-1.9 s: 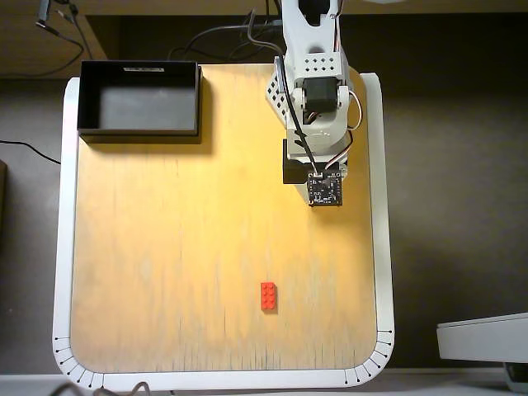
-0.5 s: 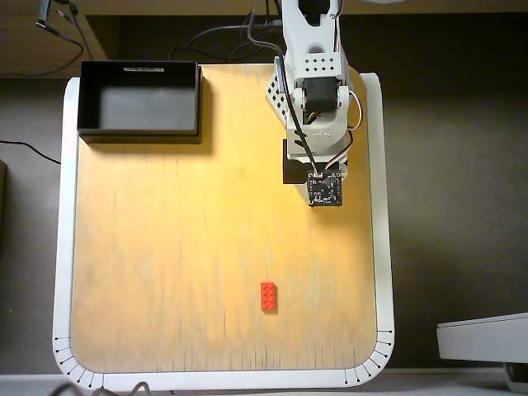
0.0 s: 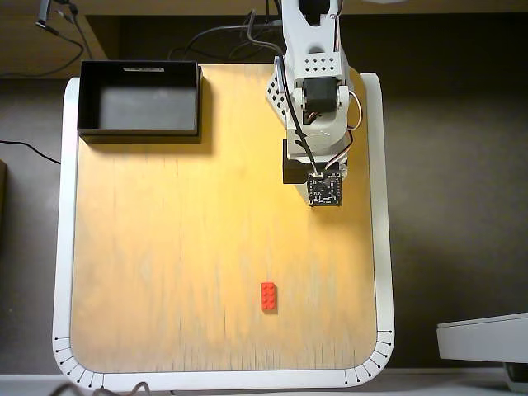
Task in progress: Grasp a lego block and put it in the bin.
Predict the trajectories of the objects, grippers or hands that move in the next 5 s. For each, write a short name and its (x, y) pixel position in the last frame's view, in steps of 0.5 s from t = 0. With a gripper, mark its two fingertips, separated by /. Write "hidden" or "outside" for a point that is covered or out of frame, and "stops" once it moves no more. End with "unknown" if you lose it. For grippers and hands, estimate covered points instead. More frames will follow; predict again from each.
gripper: (355, 274)/(354, 274) (355, 274)/(354, 274) (355, 274)/(354, 274) (355, 274)/(354, 274) (343, 276)/(343, 276) (343, 312)/(343, 312) (293, 384)/(293, 382) outside/(232, 394) outside outside outside

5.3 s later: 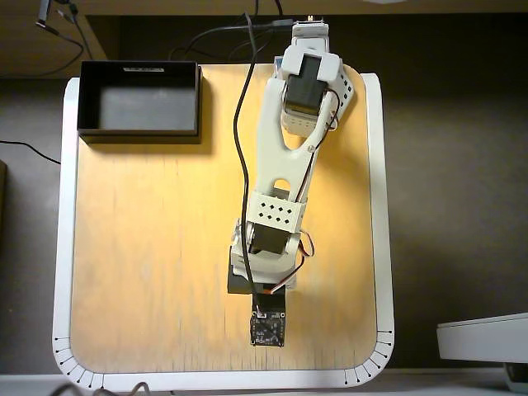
red lego brick: (268, 296) (268, 296) (267, 296) (260, 289) hidden hidden (127, 90) (116, 84) (125, 94) (132, 93) (155, 110)
gripper: outside outside outside outside (176, 367)/(179, 364) (34, 190)/(40, 192) outside outside outside/(1, 107) (1, 99)/(7, 104) outside/(16, 104)

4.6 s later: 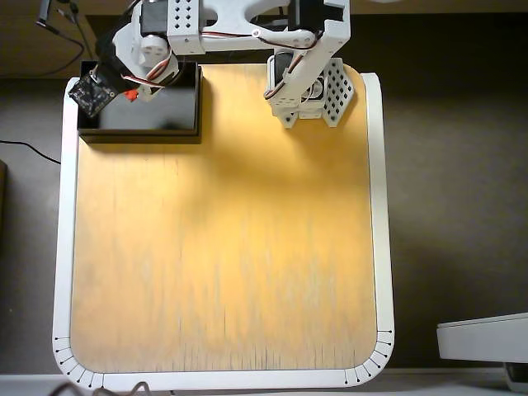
red lego brick: (133, 92) (160, 115) stops
gripper: (1, 94)/(7, 99) outside/(17, 106) (25, 186)/(34, 190) (188, 253)/(188, 254) (310, 244)/(309, 245) (342, 251)/(342, 251) (342, 273)/(342, 273) stops

